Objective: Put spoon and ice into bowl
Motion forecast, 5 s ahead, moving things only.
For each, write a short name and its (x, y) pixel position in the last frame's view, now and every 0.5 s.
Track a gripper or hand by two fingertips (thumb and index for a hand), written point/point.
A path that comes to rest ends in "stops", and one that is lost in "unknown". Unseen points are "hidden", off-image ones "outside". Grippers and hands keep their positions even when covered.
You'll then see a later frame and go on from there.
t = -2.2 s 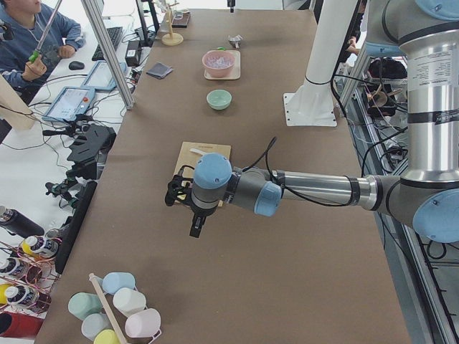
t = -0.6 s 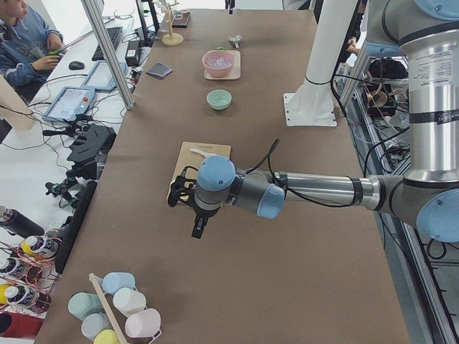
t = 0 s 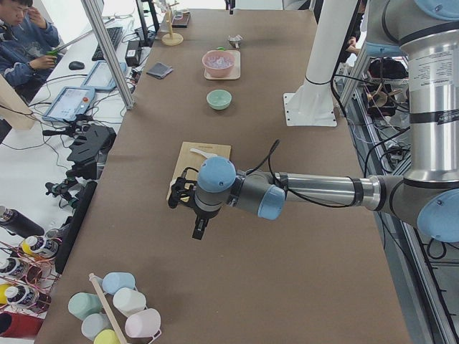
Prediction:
clear ice cube: (217, 62) (217, 62) (217, 62) (217, 62) (217, 62) (217, 62) (217, 62) (217, 62) (216, 63) (213, 64) (216, 73)
hand (person's left) on the right: (30, 14)/(28, 9) (33, 21)/(32, 17) (38, 29)/(37, 27) (62, 48)/(59, 52) stops
robot's left gripper: (198, 233)/(206, 208) (200, 236)/(207, 211) (200, 237)/(208, 212) (200, 238)/(207, 213) (200, 238)/(207, 213) (200, 238)/(207, 213) (199, 236)/(206, 211) (193, 227)/(198, 202) (188, 214)/(192, 190) (182, 180)/(183, 160) (180, 164)/(181, 147)
robot's right gripper: (233, 14)/(229, 10) (231, 19)/(227, 15) (223, 37)/(221, 33) (224, 53)/(225, 49) (221, 60)/(224, 56) (219, 63)/(222, 59) (218, 63)/(221, 60) (219, 62)/(221, 61) (215, 62)/(217, 61) (213, 70)/(215, 68) (222, 88)/(224, 86)

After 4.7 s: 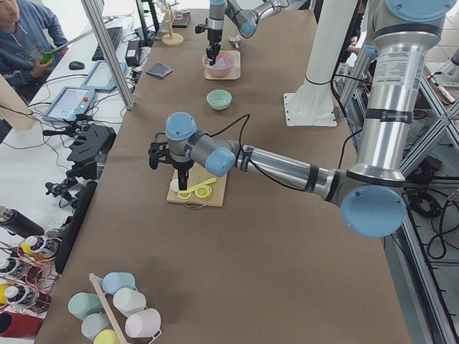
white spoon: hidden hidden (204, 153) (204, 153) (204, 153) (204, 153) (205, 134) (208, 118) (211, 104) (212, 97) (212, 99)
clear ice cube: (212, 64) (218, 78) (224, 90) (222, 94) (221, 98) (219, 102) hidden hidden hidden (219, 102) (219, 102)
hand (person's right) on the left: (49, 59)/(54, 62) (49, 59)/(54, 62) (49, 59)/(54, 62) (49, 59)/(54, 62) (49, 59)/(54, 62) (49, 59)/(54, 62) (49, 59)/(54, 62) (49, 59)/(54, 62) (49, 59)/(54, 62) (47, 55)/(51, 57) (41, 45)/(45, 47)
robot's left gripper: (181, 171)/(181, 152) (179, 162)/(180, 146) (181, 159)/(183, 144) (189, 157)/(193, 143) (194, 157)/(198, 147) (200, 156)/(204, 150) (202, 147)/(203, 146) (207, 116)/(207, 115) (211, 96)/(211, 95) (210, 102)/(210, 94) (198, 127)/(201, 112)
robot's right gripper: (216, 76)/(217, 75) (225, 91)/(227, 89) (224, 91)/(228, 87) (213, 77)/(219, 72) (209, 63)/(215, 59) (209, 59)/(215, 55) (209, 57)/(215, 54) (211, 44)/(216, 41) (212, 32)/(215, 29) (214, 33)/(216, 30) (217, 33)/(218, 29)

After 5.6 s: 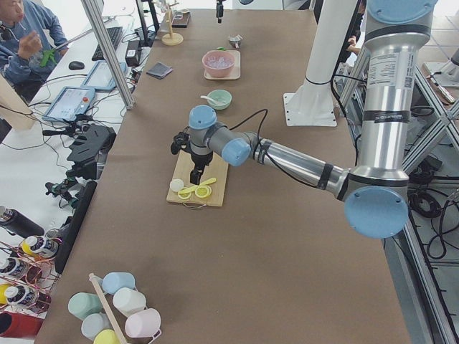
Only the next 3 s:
hand (person's right) on the left: (33, 32)/(37, 34) (26, 25)/(32, 24) (21, 19)/(29, 17) (40, 38)/(46, 38) (51, 51)/(56, 54) (52, 54)/(56, 58) (52, 56)/(56, 59)
hand (person's left) on the right: (62, 49)/(60, 54) (62, 49)/(60, 54) (62, 49)/(60, 54) (63, 49)/(60, 54) (63, 49)/(61, 54) outside (57, 58)/(54, 63)
robot's left gripper: (197, 185)/(206, 168) (204, 236)/(214, 214) (210, 239)/(219, 217) (209, 227)/(215, 202) (207, 232)/(213, 208) (207, 240)/(213, 215) (208, 240)/(214, 215)
robot's right gripper: (221, 22)/(219, 17) (226, 18)/(224, 12) (229, 17)/(227, 12) (227, 18)/(224, 11) (224, 15)/(222, 8) stops

